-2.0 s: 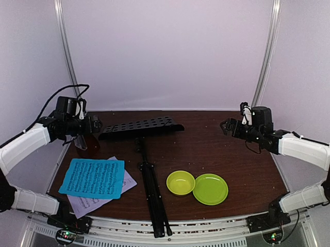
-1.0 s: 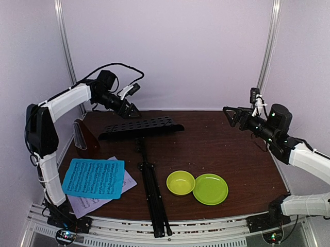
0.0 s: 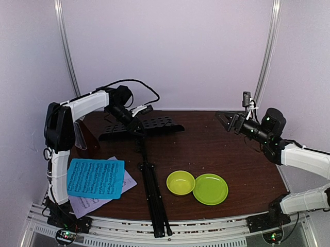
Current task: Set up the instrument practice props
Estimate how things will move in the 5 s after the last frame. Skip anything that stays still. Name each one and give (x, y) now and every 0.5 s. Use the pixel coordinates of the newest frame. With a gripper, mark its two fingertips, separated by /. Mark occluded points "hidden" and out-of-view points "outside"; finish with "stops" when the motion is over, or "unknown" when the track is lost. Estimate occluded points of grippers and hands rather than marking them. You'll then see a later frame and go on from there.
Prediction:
black music stand: (144, 170) (144, 170) (141, 170) (137, 150) (139, 124) (144, 114) (150, 109) (155, 109) (158, 111) (156, 114) (155, 105)
robot's left gripper: (144, 133)/(146, 137) (144, 134)/(145, 135) (140, 131)/(140, 131) (133, 109)/(133, 109) (130, 93)/(130, 93) (128, 92)/(128, 92) (130, 93)/(130, 93) (134, 94)/(134, 95) (139, 95)/(138, 95) (137, 75)/(136, 89) (113, 54)/(123, 89)
robot's right gripper: (216, 114)/(223, 113) (213, 115)/(218, 117) (213, 114)/(216, 119) (213, 116)/(216, 121) (202, 120)/(206, 125) (173, 111)/(173, 115) (155, 110)/(154, 113) (144, 111)/(143, 114) (141, 113)/(140, 115) (141, 113)/(140, 114) (141, 95)/(141, 96)

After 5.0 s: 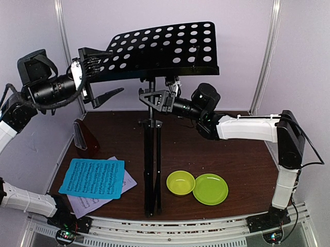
black music stand: (155, 104) (171, 90) (203, 72) (210, 73) (207, 74) (210, 74) (212, 73) (214, 73) (213, 73) (208, 74) (192, 73)
robot's left gripper: (113, 54)/(123, 89) (102, 76)/(122, 93) (123, 106)/(137, 120) (148, 115)/(158, 127) (163, 110)/(174, 120) (164, 110)/(176, 121) (164, 108)/(177, 118) (165, 107)/(176, 115) (173, 111)/(175, 115) (167, 109)/(169, 112) (162, 108)/(164, 111)
robot's right gripper: (141, 95)/(141, 96) (156, 78)/(157, 79) (180, 59)/(181, 59) (183, 71)/(186, 71) (182, 73)/(187, 73) (185, 72)/(189, 72) (184, 70)/(189, 70) (185, 69)/(190, 69) (185, 68)/(190, 68) (181, 64)/(186, 63) (170, 61)/(174, 60)

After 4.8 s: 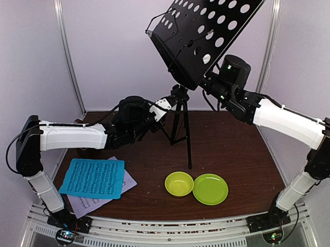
black music stand: (197, 74) (186, 72) (181, 72) (180, 74) (179, 75) (180, 75) (183, 73) (183, 72) (182, 71) (183, 72) (185, 72)
robot's left gripper: (165, 108)/(167, 111) (160, 110)/(163, 113) (160, 114)/(163, 117) (160, 116)/(163, 118) (161, 116)/(163, 118) (162, 115)/(165, 118) (162, 115)/(165, 117) (162, 115)/(165, 117) (162, 115)/(164, 117) (165, 115)/(167, 117) (162, 118)/(169, 126)
robot's right gripper: (176, 61)/(181, 60) (164, 64)/(168, 62) (163, 69)/(166, 67) (163, 71)/(166, 69) (159, 72)/(165, 68) (161, 71)/(169, 67) (167, 64)/(177, 60) (167, 80)/(178, 76) (176, 83)/(188, 81) (181, 101)/(193, 99) (184, 105)/(197, 102)

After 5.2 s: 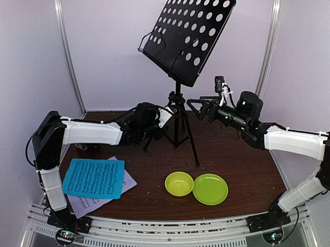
black music stand: (185, 72) (185, 72) (185, 72) (184, 72) (183, 72) (176, 69) (172, 68) (177, 69) (179, 70) stops
robot's left gripper: (162, 119)/(169, 127) (160, 121)/(170, 134) (151, 124)/(157, 133) (158, 128)/(161, 133) (157, 129)/(158, 130) (152, 132)/(154, 133) (154, 135)/(155, 136) (161, 138)/(163, 139) (160, 137)/(162, 138) (156, 138)/(162, 142) (152, 143)/(160, 149)
robot's right gripper: (188, 102)/(200, 99) (196, 105)/(208, 104) (188, 134)/(200, 132) (185, 139)/(197, 135) (185, 136)/(196, 133) (182, 133)/(191, 130) (179, 128)/(188, 125) (181, 126)/(189, 123) (184, 128)/(188, 126) (185, 131)/(192, 127) (192, 139)/(201, 133)

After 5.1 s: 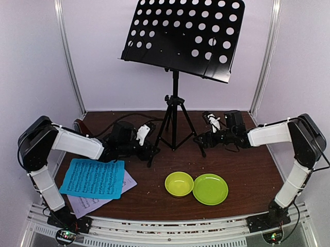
black music stand: (180, 70) (179, 70) (176, 70) (173, 70) (172, 70) (175, 70) (178, 70) (177, 70) (170, 69) (172, 70) (176, 72)
robot's left gripper: (153, 145)/(160, 151) (157, 150)/(160, 153) (156, 151)/(158, 153) (152, 152)/(153, 154) (152, 152)/(153, 154) (152, 151)/(153, 153) (146, 152)/(147, 154) (143, 153)/(145, 155) (145, 152)/(146, 153) (151, 154)/(153, 156) (161, 166)/(167, 173)
robot's right gripper: (193, 140)/(202, 135) (194, 144)/(200, 141) (197, 146)/(198, 145) (201, 152)/(204, 150) (190, 143)/(196, 138) (187, 142)/(188, 140) (191, 147)/(193, 145) (194, 149)/(195, 147) (190, 141)/(191, 140) (194, 140)/(202, 135) (195, 131)/(207, 124)

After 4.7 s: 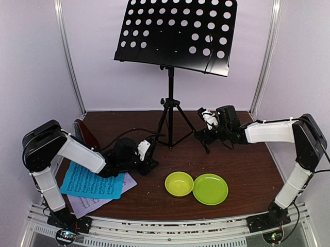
black music stand: (174, 70) (178, 73) (180, 75) (180, 75) (180, 75) (180, 75) (175, 76) (172, 77) stops
robot's left gripper: (154, 160)/(158, 164) (163, 169)/(168, 178) (148, 136)/(154, 145) (156, 120)/(160, 131) (163, 111)/(167, 120) (167, 115)/(168, 117) (162, 118)/(163, 119) (138, 114)/(145, 123) (119, 152)/(128, 158) (114, 165)/(126, 169) (117, 160)/(130, 164)
robot's right gripper: (195, 136)/(205, 129) (196, 132)/(208, 125) (197, 133)/(209, 127) (198, 134)/(208, 128) (198, 134)/(207, 129) (201, 121)/(212, 118) (205, 116)/(215, 115) (194, 121)/(204, 120) (183, 123)/(192, 123) (185, 95)/(192, 104) (202, 79)/(206, 92)

